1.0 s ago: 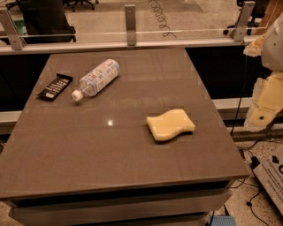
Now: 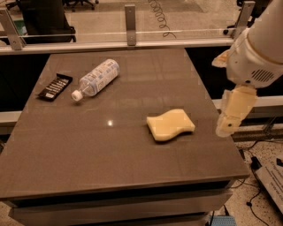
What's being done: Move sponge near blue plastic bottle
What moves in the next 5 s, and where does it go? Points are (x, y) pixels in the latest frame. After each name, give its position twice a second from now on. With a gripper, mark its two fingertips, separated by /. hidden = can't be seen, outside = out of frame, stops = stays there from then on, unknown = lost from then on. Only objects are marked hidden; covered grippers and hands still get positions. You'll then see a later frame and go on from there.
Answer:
yellow sponge: (170, 125) (170, 125) (170, 125) (170, 125) (169, 127) (169, 124) (169, 112) (170, 90) (169, 88) (165, 78) (156, 76)
robot gripper: (222, 133)/(213, 64) (202, 142)/(191, 77) (194, 147)/(182, 86) (187, 146)/(177, 96) (180, 138)/(175, 115) (181, 132)/(176, 114) (181, 120)/(176, 102) (182, 98)/(177, 80) (181, 95)/(176, 78) (176, 85)/(172, 69) (166, 82)/(162, 68)

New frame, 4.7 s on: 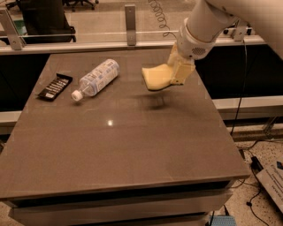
yellow sponge: (162, 76) (153, 76) (142, 75) (133, 74) (130, 76) (127, 77) (126, 77) stops
robot gripper: (173, 83)/(169, 67) (163, 82)/(159, 68) (152, 80)/(148, 67) (142, 79)/(138, 66) (139, 80)/(135, 68) (137, 81)/(133, 69) (136, 81)/(131, 68) (134, 81)/(130, 68) (137, 85)/(129, 58) (148, 88)/(137, 43) (172, 82)/(162, 30)

